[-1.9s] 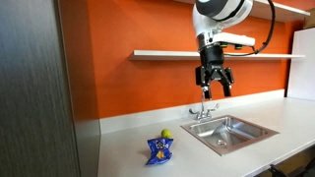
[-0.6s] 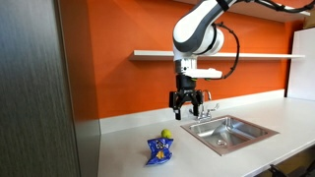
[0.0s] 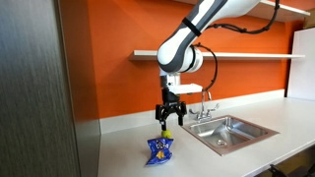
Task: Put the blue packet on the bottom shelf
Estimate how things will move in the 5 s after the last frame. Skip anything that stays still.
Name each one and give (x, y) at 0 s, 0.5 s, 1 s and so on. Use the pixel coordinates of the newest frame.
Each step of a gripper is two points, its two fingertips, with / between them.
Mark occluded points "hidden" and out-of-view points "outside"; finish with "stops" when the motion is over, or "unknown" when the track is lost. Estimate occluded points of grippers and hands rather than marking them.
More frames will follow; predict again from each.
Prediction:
blue snack packet: (160, 151) (160, 151) (160, 151) (160, 151) (160, 151) (161, 153) (162, 153) (164, 150) (165, 144) (171, 138) (177, 128)
gripper: (180, 125)/(165, 130) (174, 134)/(160, 138) (173, 140)/(158, 145) (172, 143)/(157, 148) (173, 144)/(158, 149) (171, 148)/(161, 152) (167, 152)/(165, 152) (167, 151)/(166, 151) (168, 143)/(168, 143) (174, 137)/(174, 137) (181, 126)/(180, 126)

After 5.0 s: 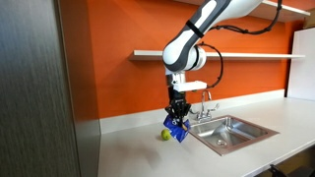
blue snack packet: (177, 128) (179, 104) (182, 76) (179, 40) (178, 28) (174, 36) (167, 42) (164, 47) stops
gripper: (181, 126)/(180, 126) (183, 103)/(183, 103) (185, 74)/(185, 74) (183, 38)/(182, 38) (181, 28)/(181, 28) (177, 37)/(177, 37) (168, 41)/(168, 41) (168, 45)/(164, 46) (171, 43)/(160, 44) (174, 41)/(161, 42) (181, 39)/(166, 41)

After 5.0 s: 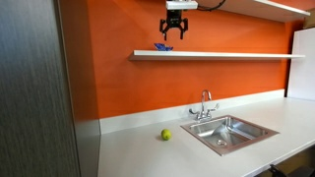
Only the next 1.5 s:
gripper: (181, 39)/(166, 41) (192, 46)/(175, 48) (209, 64)/(190, 68) (218, 86)/(202, 92)

